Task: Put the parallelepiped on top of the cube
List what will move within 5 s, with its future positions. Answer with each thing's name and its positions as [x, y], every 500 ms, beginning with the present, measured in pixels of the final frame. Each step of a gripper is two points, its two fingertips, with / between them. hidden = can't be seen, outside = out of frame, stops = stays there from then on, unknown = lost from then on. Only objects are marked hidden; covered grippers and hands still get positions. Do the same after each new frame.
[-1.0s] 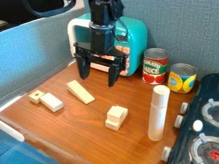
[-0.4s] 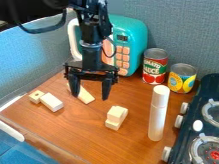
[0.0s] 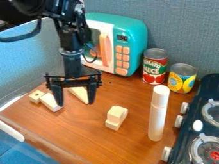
rectangular wooden block: [52, 102] [52, 102] [52, 102] [52, 102] [53, 101] [56, 100] [60, 102] [89, 95] [114, 94] [114, 98] [113, 101]
black robot gripper: [61, 106]/[91, 104] [43, 107]/[72, 102] [30, 116]/[56, 106] [34, 111]/[57, 101] [42, 108]/[61, 99] [49, 107]/[64, 99] [52, 109]/[68, 102] [81, 99]/[98, 99] [106, 96]/[122, 100] [105, 99]/[121, 104] [105, 103]/[121, 109]

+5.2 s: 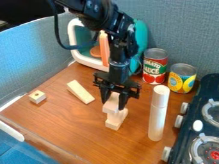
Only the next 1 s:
rectangular wooden block: [113, 102] [112, 108] [112, 111]
black robot gripper: [104, 104]/[120, 110] [104, 109]/[120, 115] [100, 113]/[124, 119]

